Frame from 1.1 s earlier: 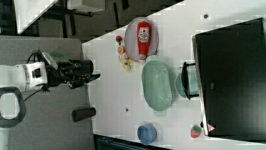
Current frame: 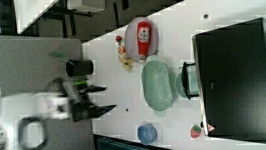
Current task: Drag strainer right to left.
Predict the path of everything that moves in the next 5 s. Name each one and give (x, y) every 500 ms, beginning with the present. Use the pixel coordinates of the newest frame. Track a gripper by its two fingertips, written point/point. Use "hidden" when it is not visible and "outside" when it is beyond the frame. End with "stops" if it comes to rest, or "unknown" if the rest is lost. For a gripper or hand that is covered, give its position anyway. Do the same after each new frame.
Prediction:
green oval strainer: (157, 85) (157, 85) (156, 87) (154, 89) (149, 91) (140, 91) (132, 91) (125, 91) (120, 92) (114, 92) (111, 93)
black two-finger gripper: (107, 88)/(116, 106) (143, 88)/(148, 105) (154, 88)/(157, 104) (155, 87)/(157, 103) (151, 87)/(152, 103) (140, 88)/(142, 103) (131, 88)/(132, 103) (124, 88)/(125, 102) (119, 89)/(120, 102) (115, 88)/(116, 102) (111, 88)/(112, 101)

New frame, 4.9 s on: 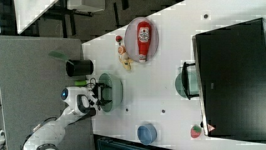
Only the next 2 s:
black two-finger gripper: (112, 87)/(112, 101) (110, 90)/(111, 103) (90, 76)/(93, 92) (81, 65)/(89, 85) (102, 70)/(118, 92)

